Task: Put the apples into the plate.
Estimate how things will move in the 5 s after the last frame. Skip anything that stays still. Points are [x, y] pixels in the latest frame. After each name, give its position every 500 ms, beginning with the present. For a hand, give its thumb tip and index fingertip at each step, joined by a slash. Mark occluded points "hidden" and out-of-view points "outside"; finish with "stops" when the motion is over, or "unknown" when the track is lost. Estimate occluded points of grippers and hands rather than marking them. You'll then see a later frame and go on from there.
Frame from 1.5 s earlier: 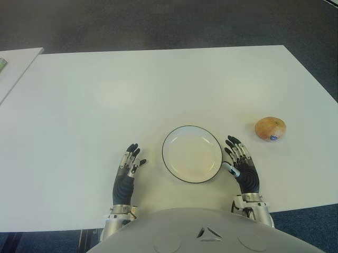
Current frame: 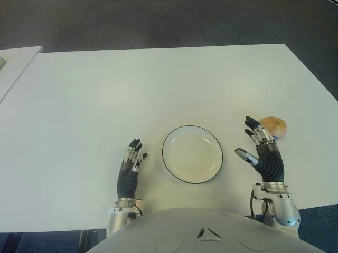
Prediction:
red-yellow apple: [270, 129] [270, 129] [270, 129] [270, 129] [270, 129] [270, 128] [269, 127] [266, 125] [262, 122] [260, 120] [258, 120]
left robot hand: [147, 154]/[136, 140] [146, 152]/[136, 138] [144, 150]/[136, 137] [144, 149]/[135, 137] [142, 149]/[133, 137] [141, 149]/[132, 137] stops
right robot hand: [236, 151]/[246, 117] [242, 145]/[252, 109] [248, 139]/[258, 100] [259, 136]/[270, 102] [259, 133]/[270, 103] [259, 135]/[269, 106] [252, 134]/[263, 106] [246, 130]/[259, 102] [241, 128]/[255, 100] [240, 126]/[253, 100] [240, 128]/[252, 101]

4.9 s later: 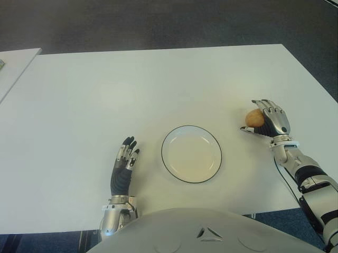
right robot hand: [240, 128]/[252, 101] [241, 128]/[252, 102] [241, 128]/[252, 104] [241, 128]/[251, 105] [241, 128]/[251, 106] stops

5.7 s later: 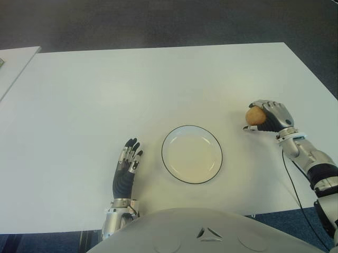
red-yellow apple: [258, 116] [266, 101] [261, 102] [241, 109] [207, 122] [194, 131] [183, 139] [185, 141] [184, 139] [180, 136] [178, 140]
left robot hand: [142, 151]/[132, 139] [141, 150]/[131, 138] [141, 149]/[131, 137] [141, 148]/[130, 137] [141, 148]/[131, 136] [143, 149]/[133, 137] [144, 149]/[135, 137] [144, 149]/[136, 137] [144, 147]/[136, 136] stops
right robot hand: [243, 129]/[249, 106] [249, 115]/[256, 89] [245, 117]/[250, 90] [227, 125]/[229, 97] [197, 140]/[193, 111] [186, 151]/[179, 122] [178, 160]/[168, 131] [179, 161]/[169, 132] [179, 162]/[168, 128] [178, 165]/[164, 121] [183, 157]/[171, 113]

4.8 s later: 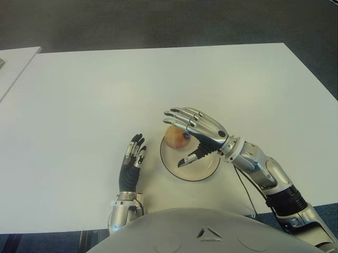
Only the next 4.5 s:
red-yellow apple: [177, 137] [180, 145] [178, 148] stops
left robot hand: [145, 147]/[138, 134] [146, 147]/[138, 134] [146, 147]/[137, 134] [145, 148]/[135, 136] [143, 150]/[135, 138] [141, 152]/[135, 139] [142, 153]/[135, 140] [143, 153]/[137, 139] [142, 153]/[135, 139] [138, 150]/[129, 138]
right robot hand: [178, 166]/[163, 121] [191, 144]/[184, 102] [219, 126]/[214, 94] [253, 129]/[245, 111] [256, 143]/[250, 127] [246, 148]/[245, 129] [240, 146]/[242, 126] [237, 144]/[239, 123] [235, 143]/[237, 120] [234, 143]/[240, 120]

